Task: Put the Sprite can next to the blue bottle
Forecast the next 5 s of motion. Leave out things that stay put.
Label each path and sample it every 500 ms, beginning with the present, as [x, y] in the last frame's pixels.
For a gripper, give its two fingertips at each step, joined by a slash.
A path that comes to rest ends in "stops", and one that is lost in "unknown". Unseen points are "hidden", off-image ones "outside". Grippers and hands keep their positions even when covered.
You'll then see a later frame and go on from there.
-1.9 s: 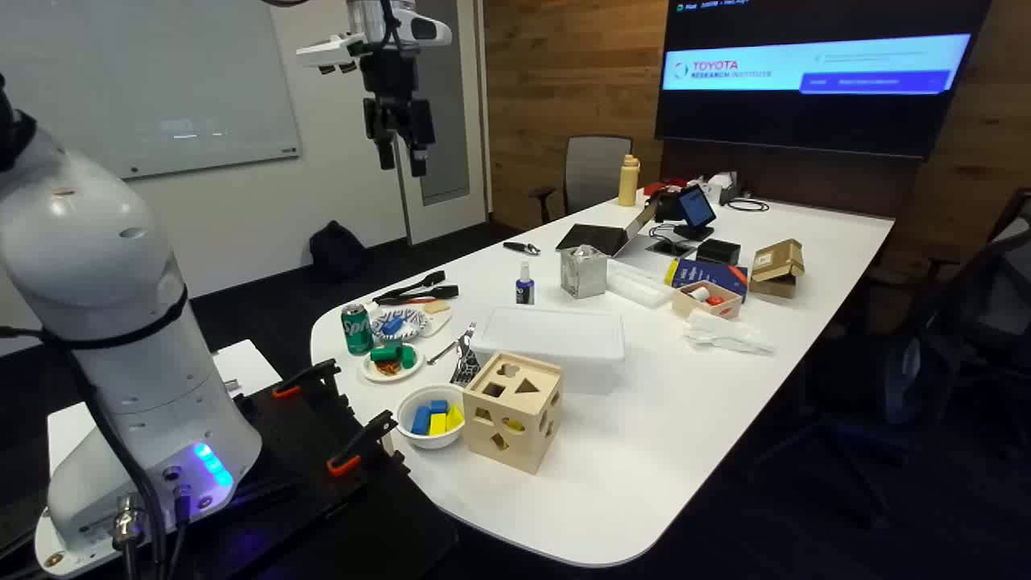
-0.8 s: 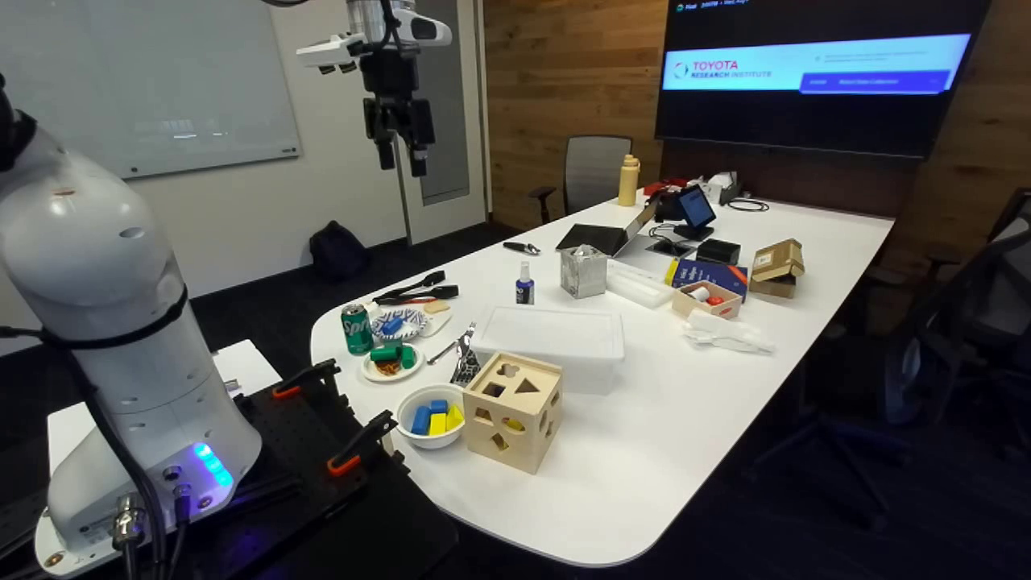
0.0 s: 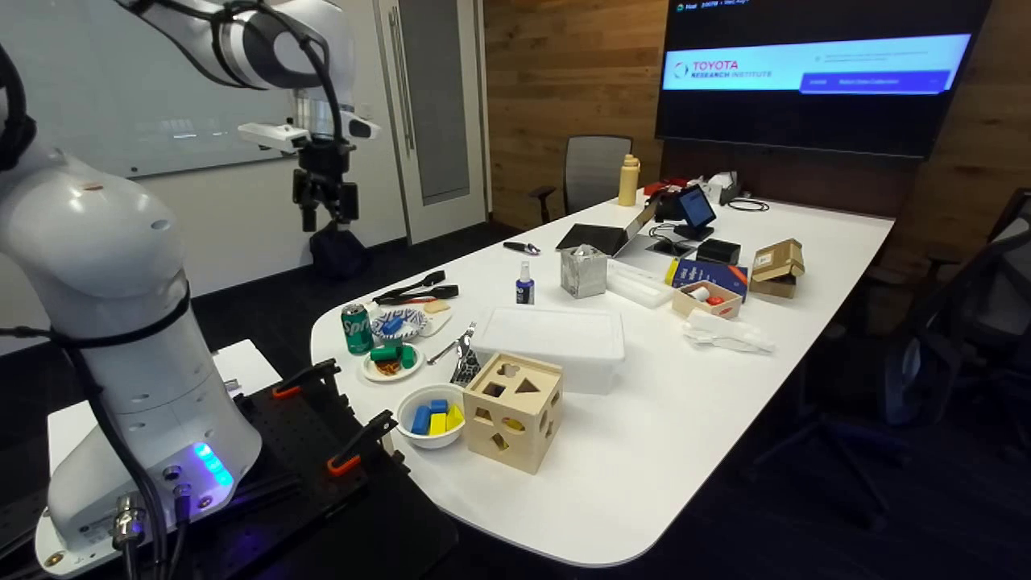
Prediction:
gripper: [342, 243]/[313, 231] [291, 246]/[268, 231] [263, 271]/[240, 257] [278, 282]/[258, 271] [301, 281]/[279, 272] [327, 309]/[305, 300] [333, 315]/[312, 305] [350, 304]/[333, 296] [356, 317]/[340, 310] [358, 326]/[343, 317] [364, 326]/[349, 317]

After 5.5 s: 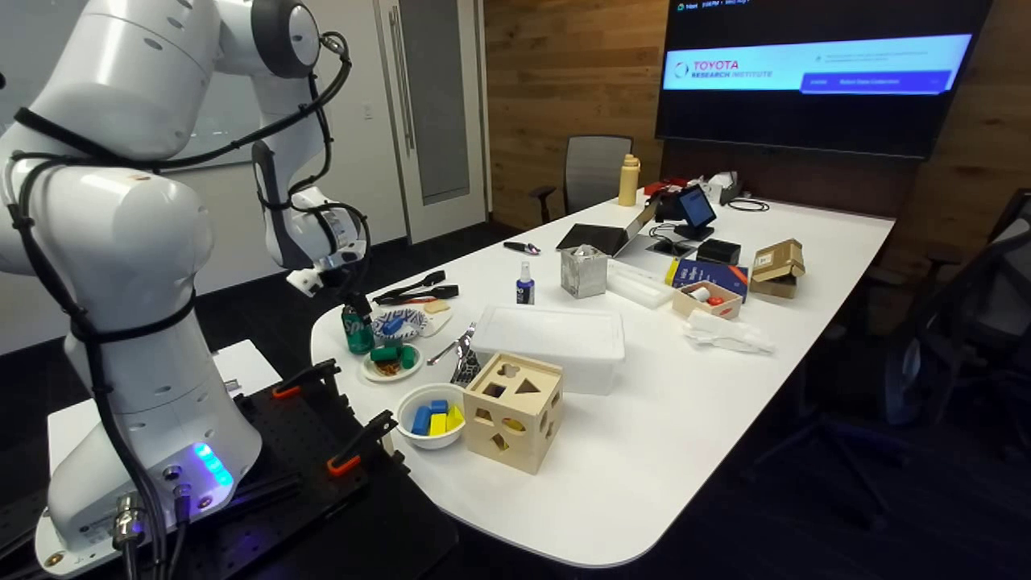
green Sprite can: [358, 329] [379, 304] [400, 279] [421, 274] [433, 279] [446, 283] [466, 292] [473, 298] [487, 298] stops
gripper: [368, 324]/[357, 317] [375, 316]/[366, 310] [409, 276]/[401, 269] [434, 264]/[426, 259] [442, 277]/[436, 272] [449, 279]/[442, 273] [473, 288]/[467, 282] [481, 295]/[477, 289] [489, 293]/[485, 284] [491, 289]/[487, 279] [494, 263]/[488, 254]

